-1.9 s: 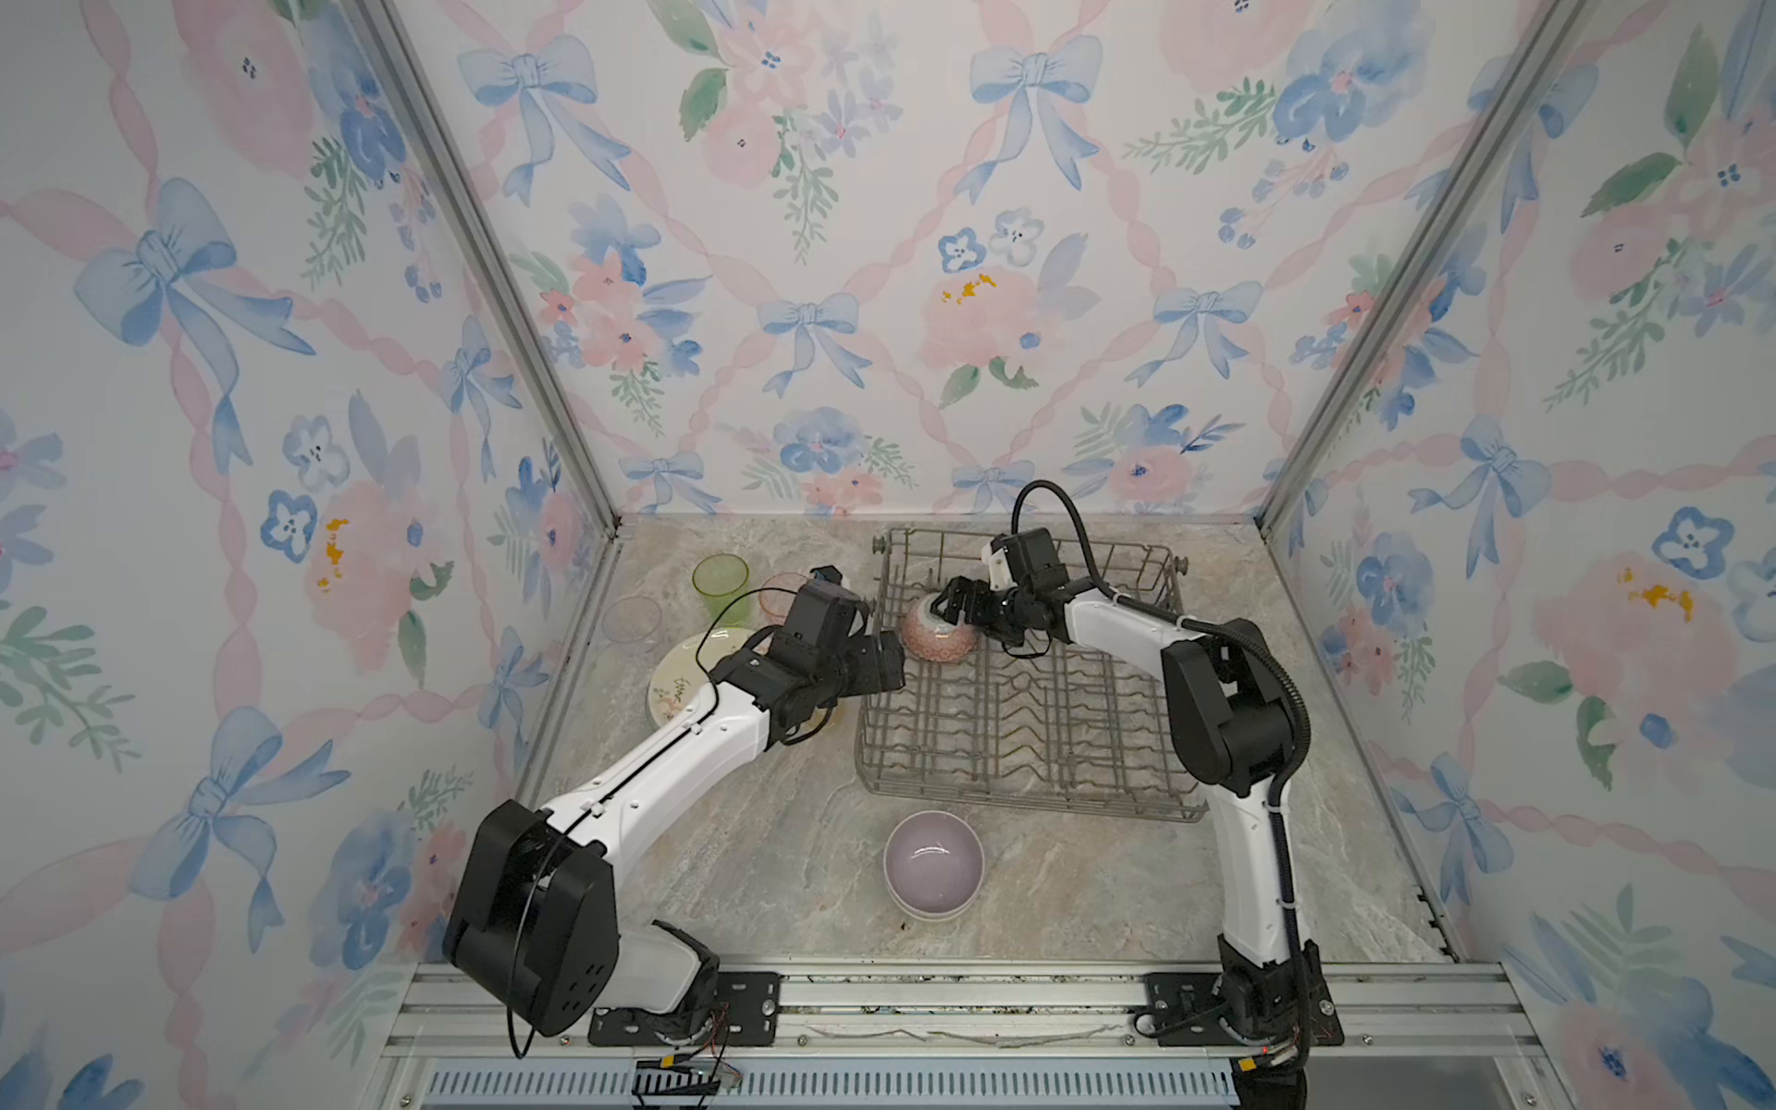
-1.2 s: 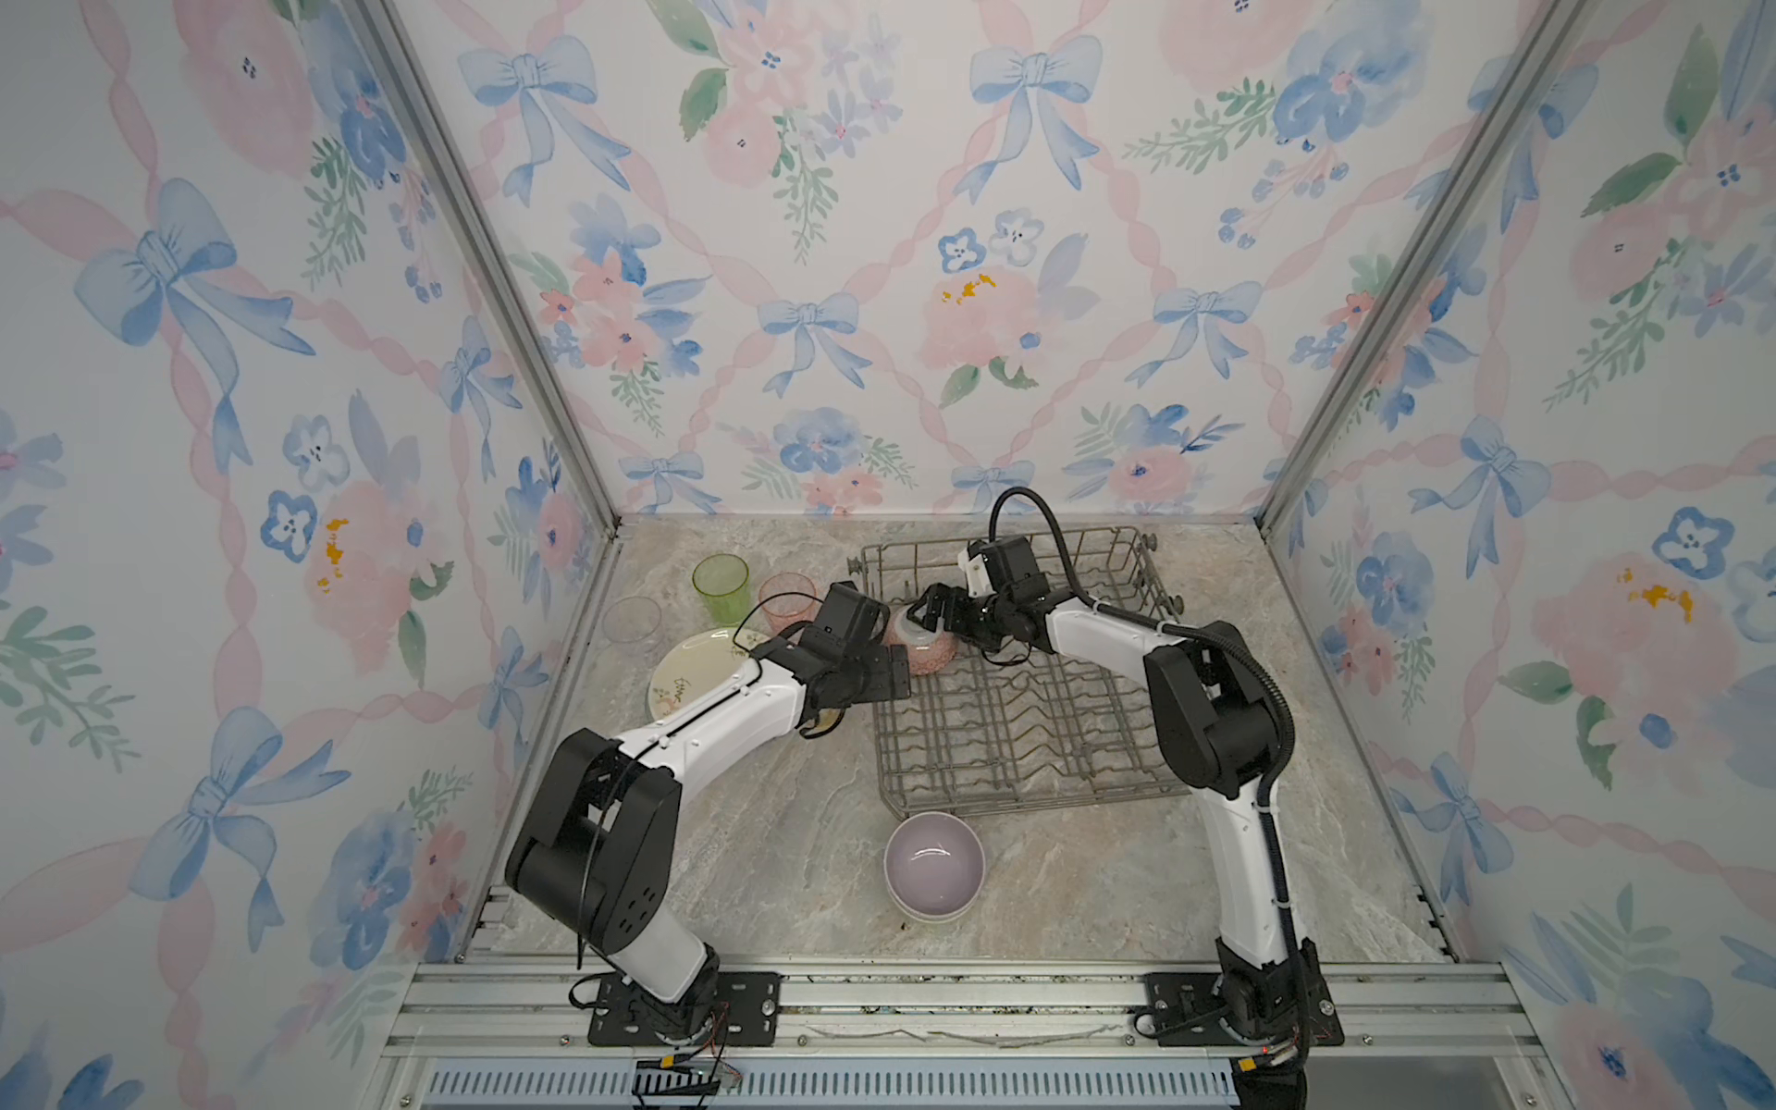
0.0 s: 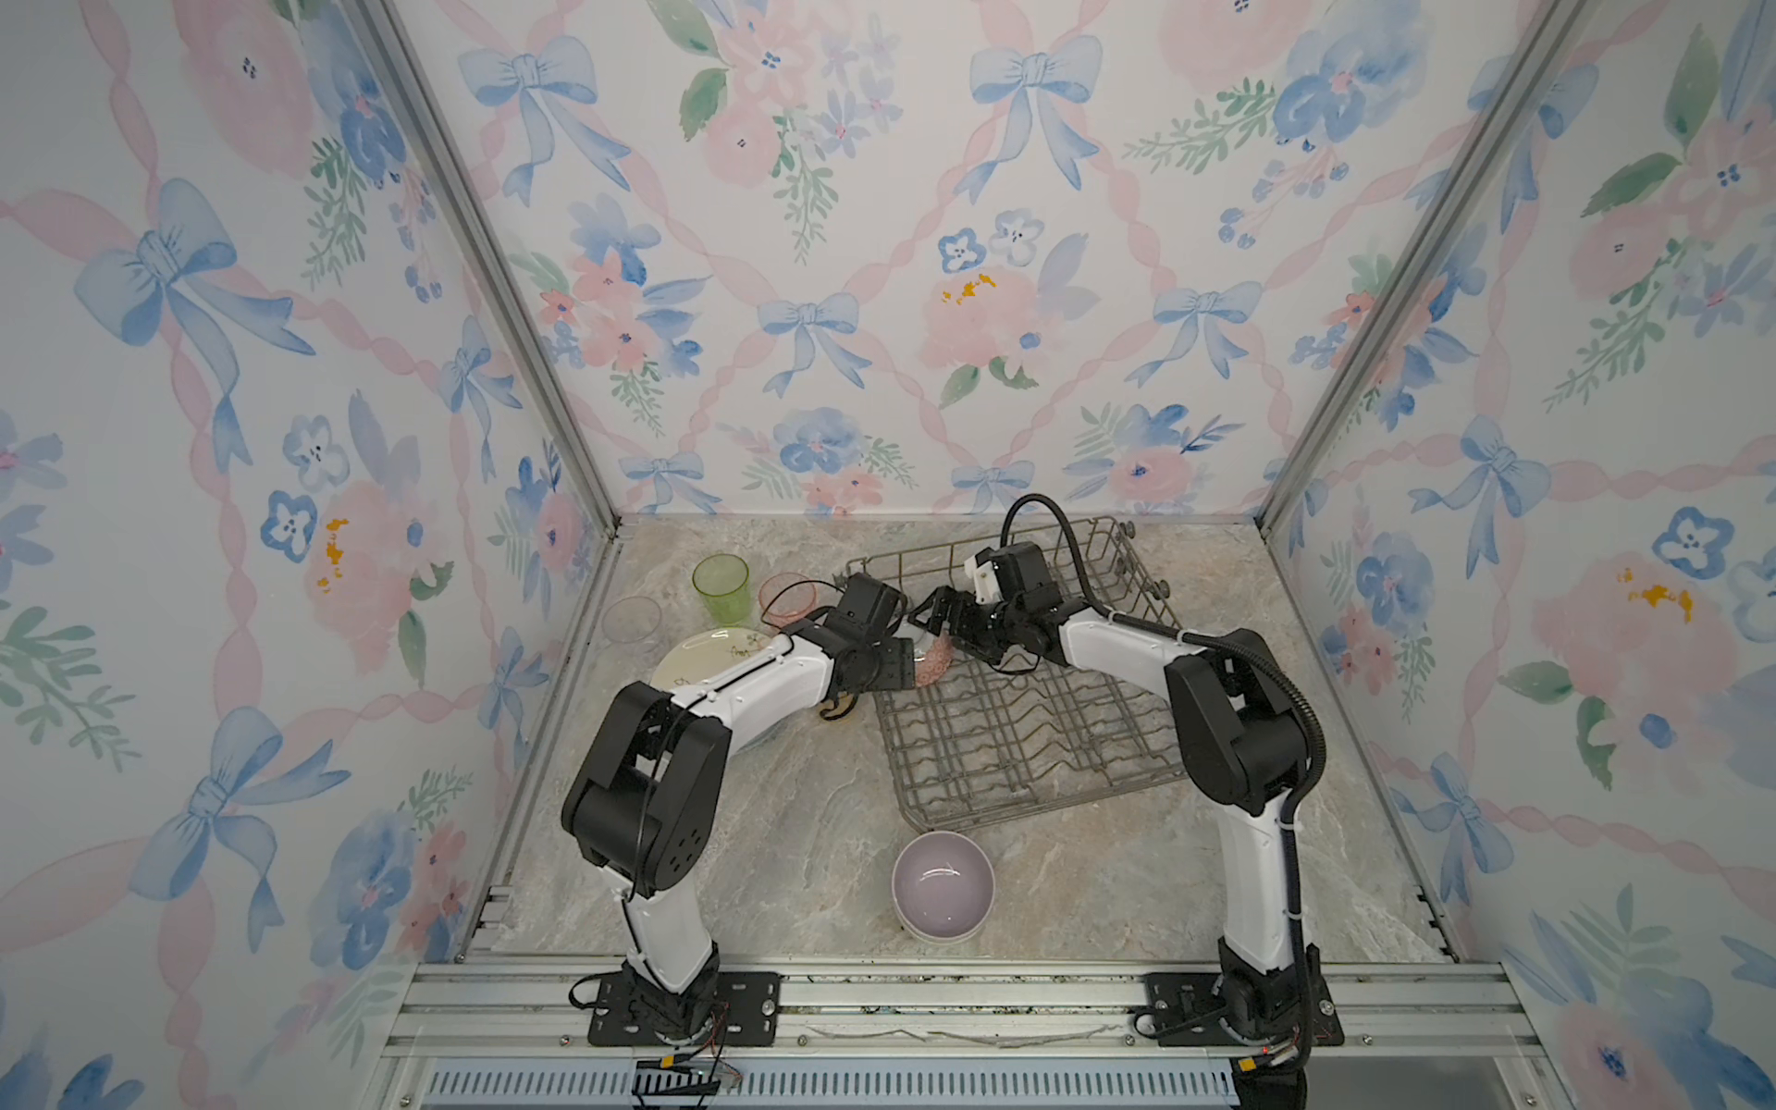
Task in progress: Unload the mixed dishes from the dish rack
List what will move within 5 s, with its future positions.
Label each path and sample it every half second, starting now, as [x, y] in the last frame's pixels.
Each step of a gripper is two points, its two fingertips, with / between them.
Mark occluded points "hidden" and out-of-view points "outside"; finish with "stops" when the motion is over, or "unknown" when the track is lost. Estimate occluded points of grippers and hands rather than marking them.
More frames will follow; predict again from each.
robot's left gripper: [850, 670]/[907, 667] [855, 639]/[913, 637] [879, 683]/[907, 682] [881, 700]/[913, 701] [876, 714]/[885, 714] [875, 699]/[878, 700] stops

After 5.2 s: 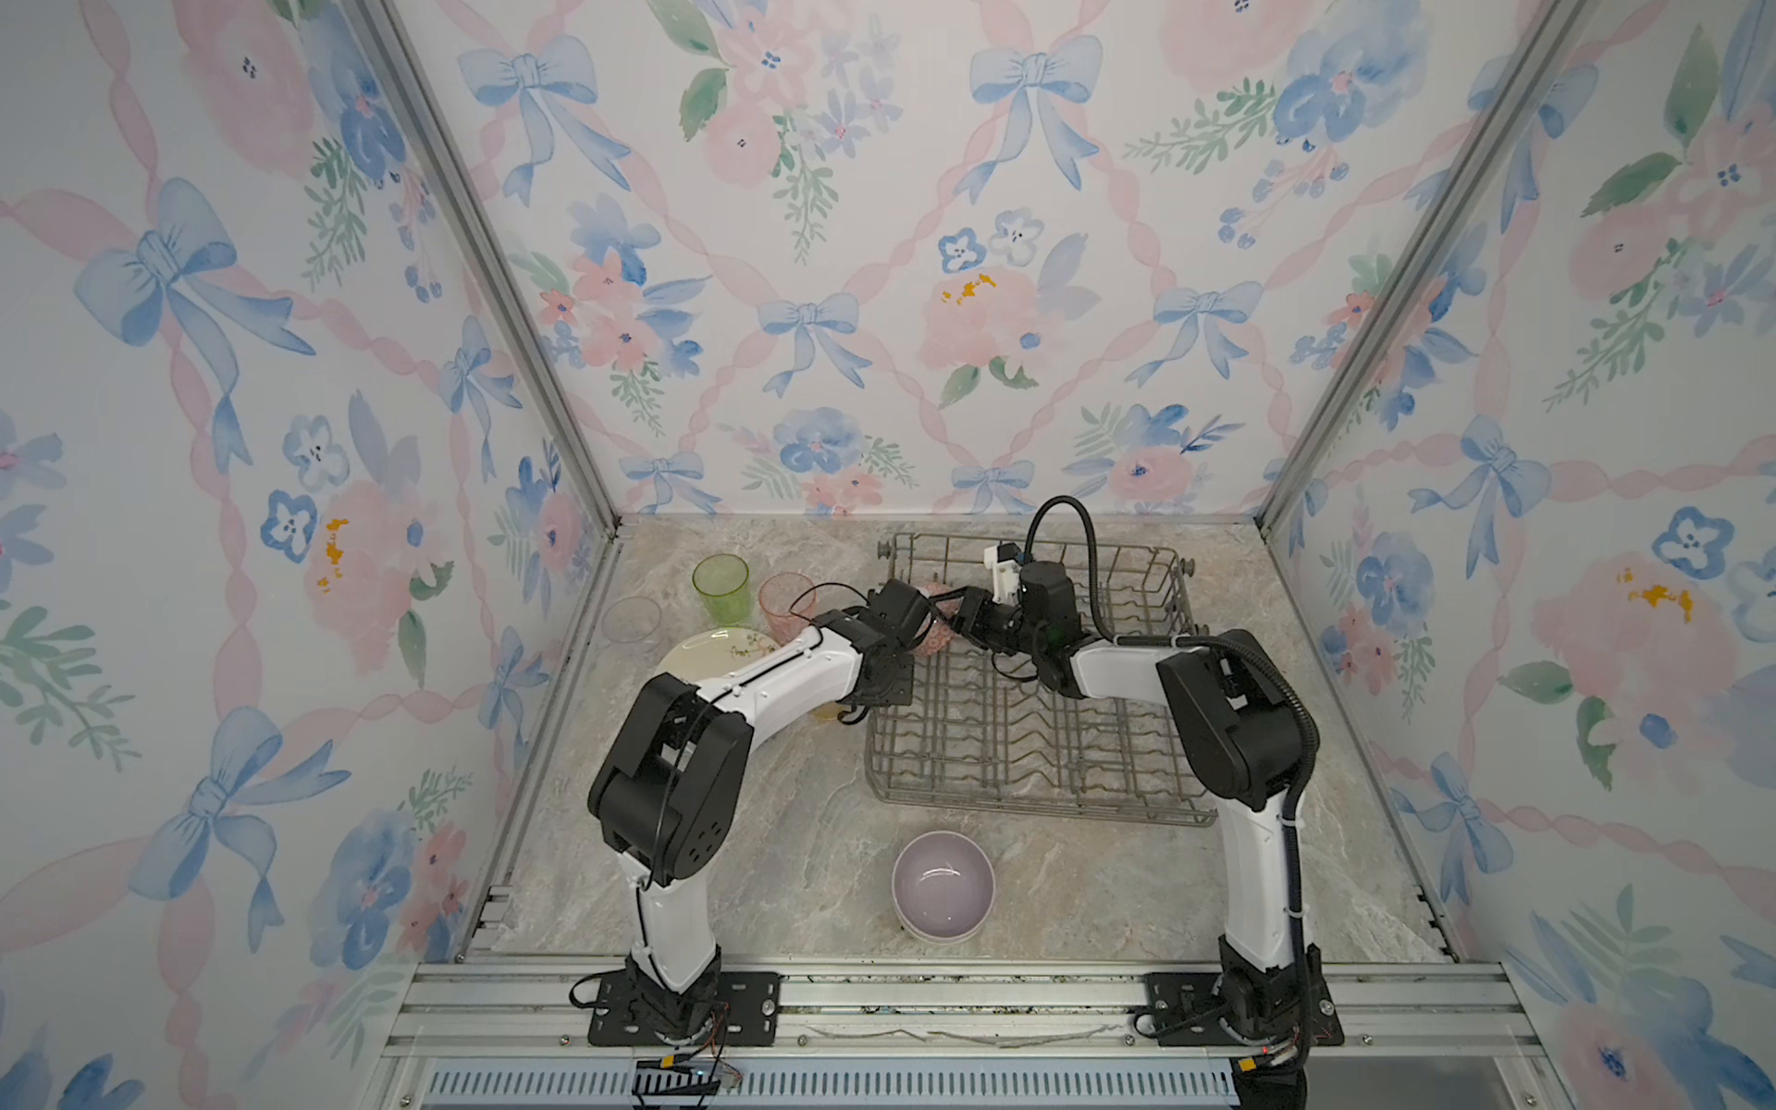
pink bowl with patterned interior: [930, 622] [924, 616] [929, 612] [942, 609] [954, 602] [975, 589] [1000, 602] [1002, 679] [978, 784] [946, 855] [938, 875]
robot's left gripper: [879, 690]/[882, 691] [881, 689]/[884, 689] [869, 688]/[901, 690] [847, 675]/[913, 678] [848, 673]/[915, 677] [852, 660]/[920, 663] [839, 644]/[911, 640] [825, 638]/[895, 625] [822, 635]/[892, 621] [812, 644]/[883, 629] [806, 648]/[876, 632]
robot's right gripper: [928, 601]/[942, 611] [927, 594]/[929, 596] [928, 596]/[930, 597] [940, 595]/[942, 596] [947, 592]/[950, 593] [963, 575]/[965, 575] [986, 580]/[988, 580] [996, 684]/[999, 683] [968, 811]/[970, 808] [936, 885]/[938, 881] [921, 899]/[924, 895]

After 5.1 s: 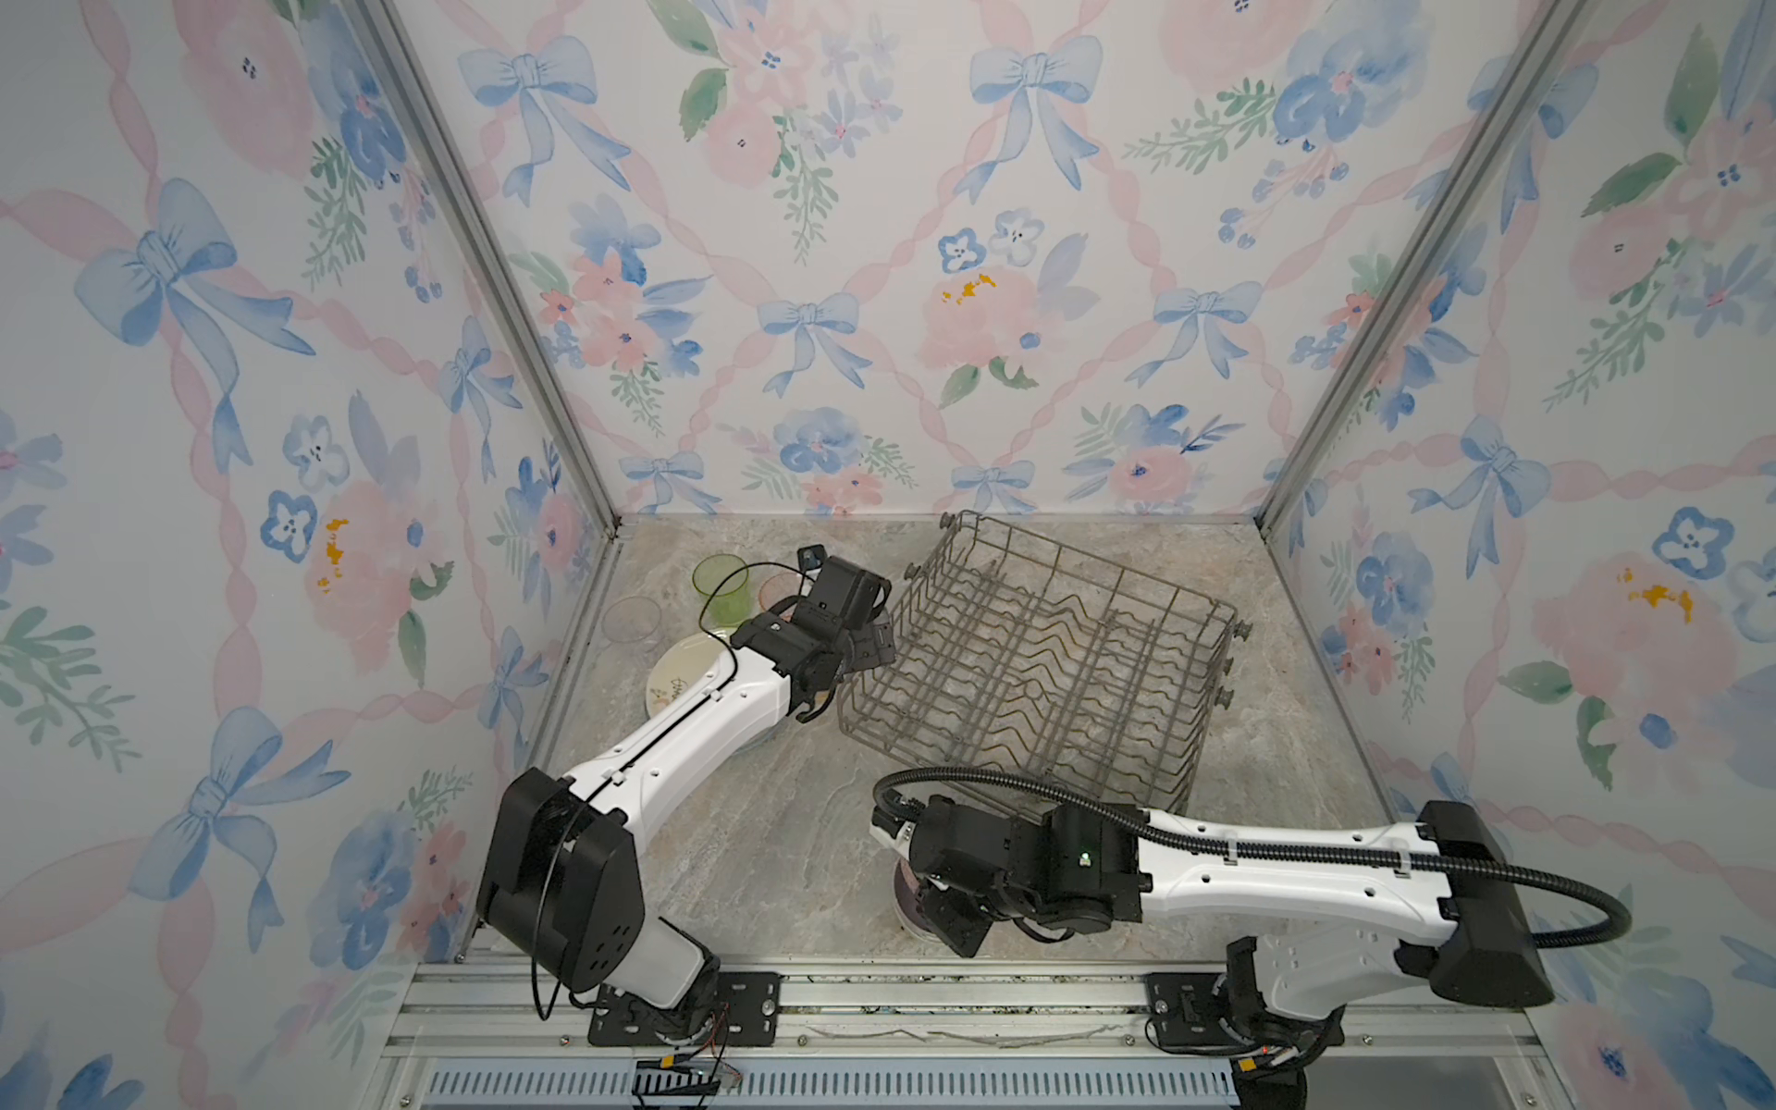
gray wire dish rack: [1041, 677] [1041, 677] [1041, 682] [1041, 685] [1041, 685] [1038, 684] [1027, 665] [1015, 642] [1001, 627] stops
robot's left gripper: [806, 649]/[876, 633] [804, 649]/[875, 634] [803, 644]/[875, 631] [848, 626]/[918, 629] [866, 610]/[930, 617] [878, 591]/[921, 597] [876, 598]/[903, 603] [861, 587]/[888, 593] [844, 577]/[871, 582] [848, 577]/[881, 584] [856, 561]/[913, 576]
robot's right gripper: [919, 900]/[923, 894] [905, 903]/[939, 854] [1048, 699]/[1124, 683] [1169, 698]/[1240, 720] [1169, 706]/[1227, 730] [1158, 693]/[1204, 711] [1165, 665]/[1184, 671] [1143, 617]/[1158, 621] [1119, 597]/[1134, 600] [1105, 587]/[1140, 596] [1124, 560]/[1178, 577]

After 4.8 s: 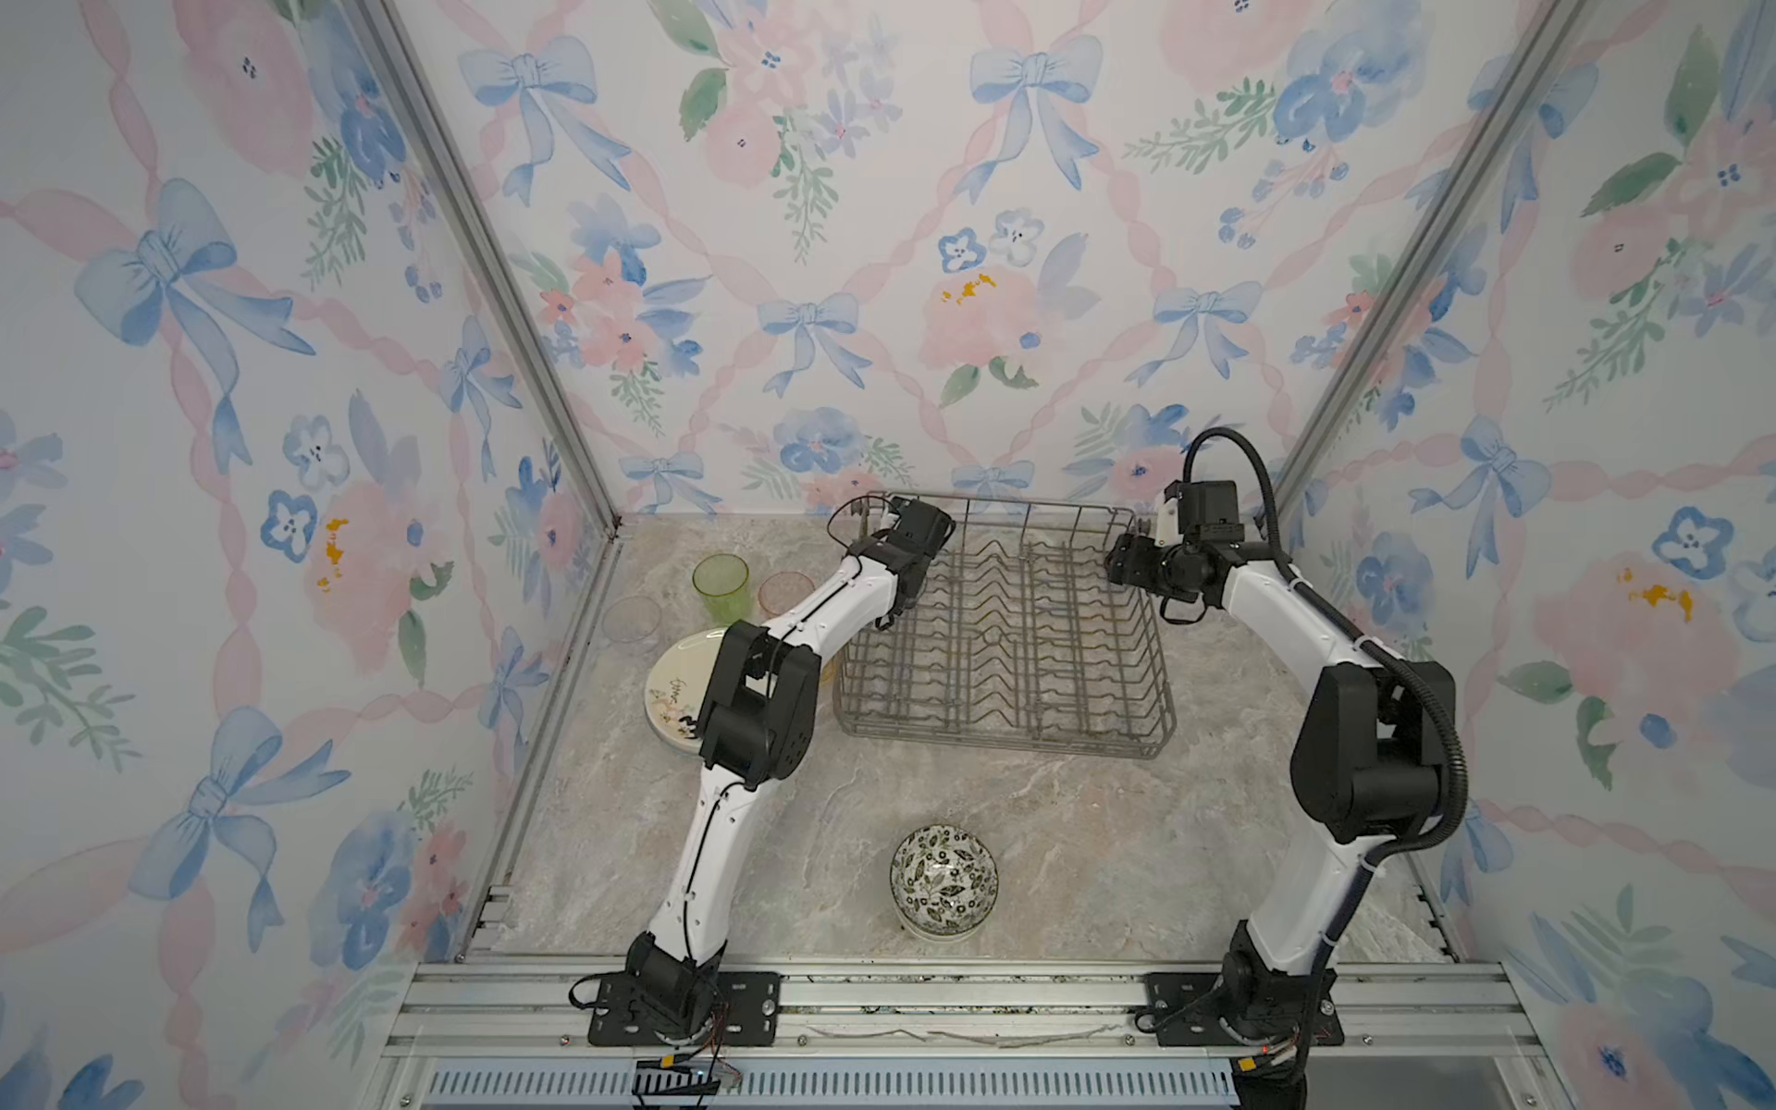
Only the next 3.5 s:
amber translucent cup: [808, 655] [810, 644] [810, 644] [810, 644] [803, 636] [789, 623] stops
robot's left gripper: [853, 572]/[893, 582] [847, 553]/[908, 566] [763, 591]/[837, 593] [691, 678]/[764, 674] [695, 692]/[766, 693] stops
robot's right gripper: [1108, 562]/[1155, 574] [1163, 561]/[1226, 581] [1216, 628]/[1289, 652] [1214, 664]/[1288, 690] [1188, 667]/[1259, 687] [1164, 656]/[1235, 667] stops

